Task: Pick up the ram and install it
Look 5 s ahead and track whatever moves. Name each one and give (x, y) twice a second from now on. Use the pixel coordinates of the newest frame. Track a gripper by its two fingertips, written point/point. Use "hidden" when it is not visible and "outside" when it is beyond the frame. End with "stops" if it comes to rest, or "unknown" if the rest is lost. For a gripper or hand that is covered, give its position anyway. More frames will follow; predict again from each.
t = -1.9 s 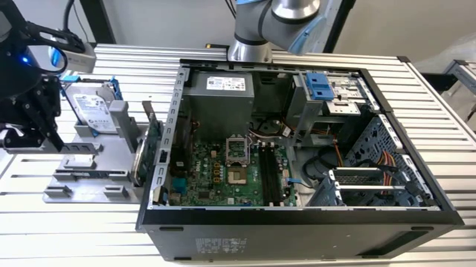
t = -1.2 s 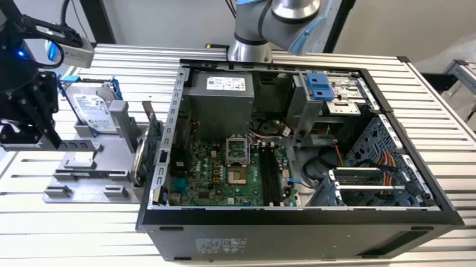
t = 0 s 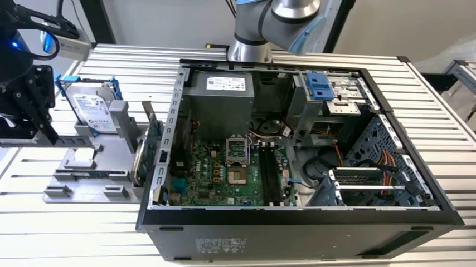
RAM stick: (40, 142) (38, 141) (37, 140) (36, 138) (35, 137) (33, 135) (32, 134) (32, 132) (31, 131) (29, 129) (27, 128)
gripper: (50, 140)/(50, 140) (49, 138)/(49, 138) (47, 137)/(47, 137) (46, 135)/(46, 135) (45, 134)/(45, 134) (44, 133)/(44, 133) (43, 131)/(43, 131) (42, 130)/(42, 130) (41, 129)/(41, 129) (40, 127)/(40, 127) (39, 125)/(39, 125)

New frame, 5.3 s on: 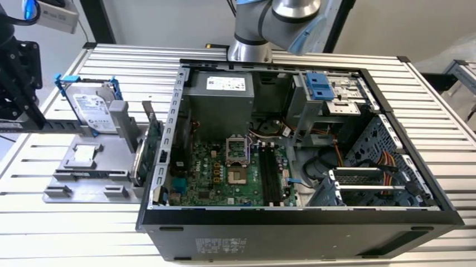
RAM stick: (25, 127) (24, 125) (24, 124) (26, 123) (28, 123) (30, 122) (34, 122) (39, 122) (43, 122) (48, 122) (51, 121)
gripper: (38, 124)/(38, 124) (36, 122)/(36, 122) (35, 121)/(35, 121) (35, 120)/(35, 120) (37, 120)/(37, 120) (42, 120)/(42, 120) (46, 120)/(46, 120) (50, 120)/(50, 120) (54, 119)/(54, 119) (58, 119)/(58, 119) (62, 119)/(62, 119)

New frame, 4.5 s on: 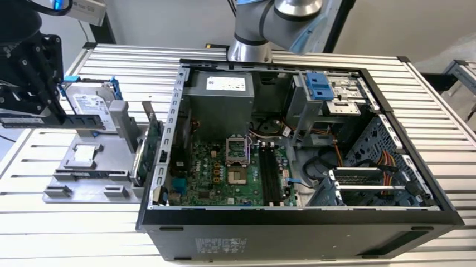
RAM stick: (48, 122) (51, 121) (54, 121) (58, 121) (62, 120) (65, 120) (69, 120) (72, 119) (75, 119) (78, 119) (81, 119)
gripper: (58, 119)/(58, 119) (62, 119)/(62, 119) (65, 119)/(65, 119) (69, 119)/(69, 119) (72, 118)/(72, 118) (76, 118)/(76, 118) (78, 118)/(78, 118) (81, 118)/(81, 118) (84, 118)/(84, 118) (87, 117)/(87, 117) (90, 117)/(90, 117)

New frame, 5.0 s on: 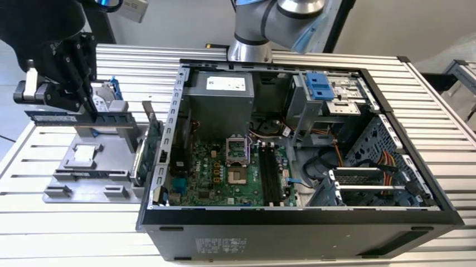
RAM stick: (81, 119) (84, 119) (87, 118) (89, 118) (94, 118) (98, 118) (102, 118) (107, 118) (112, 118) (118, 117) (124, 117)
gripper: (90, 117)/(90, 117) (93, 117)/(93, 117) (96, 117)/(96, 117) (99, 117)/(99, 117) (102, 116)/(102, 116) (106, 116)/(106, 116) (110, 116)/(110, 116) (116, 116)/(116, 116) (122, 116)/(122, 116) (127, 115)/(127, 115) (133, 115)/(133, 115)

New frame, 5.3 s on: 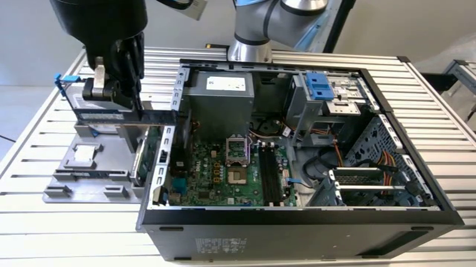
RAM stick: (127, 117) (132, 117) (138, 117) (144, 116) (149, 116) (154, 116) (159, 116) (164, 116) (170, 116) (175, 115) (180, 115)
gripper: (136, 115)/(136, 115) (142, 115)/(142, 115) (148, 115)/(148, 115) (153, 115)/(153, 115) (159, 115)/(159, 115) (163, 114)/(163, 114) (168, 114)/(168, 114) (173, 114)/(173, 114) (178, 114)/(178, 114) (183, 114)/(183, 114) (188, 114)/(188, 114)

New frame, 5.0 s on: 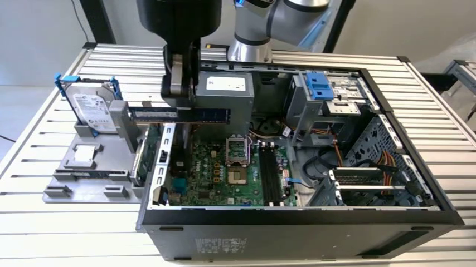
RAM stick: (180, 115) (185, 115) (190, 115) (196, 114) (201, 114) (205, 113) (210, 113) (214, 113) (218, 113) (223, 113) (227, 113)
gripper: (188, 114)/(188, 114) (193, 113)/(193, 113) (199, 113)/(199, 113) (204, 113)/(204, 113) (210, 113)/(210, 113) (215, 113)/(215, 113) (218, 112)/(218, 112) (222, 112)/(222, 112) (227, 113)/(227, 113) (232, 113)/(232, 113) (236, 113)/(236, 113)

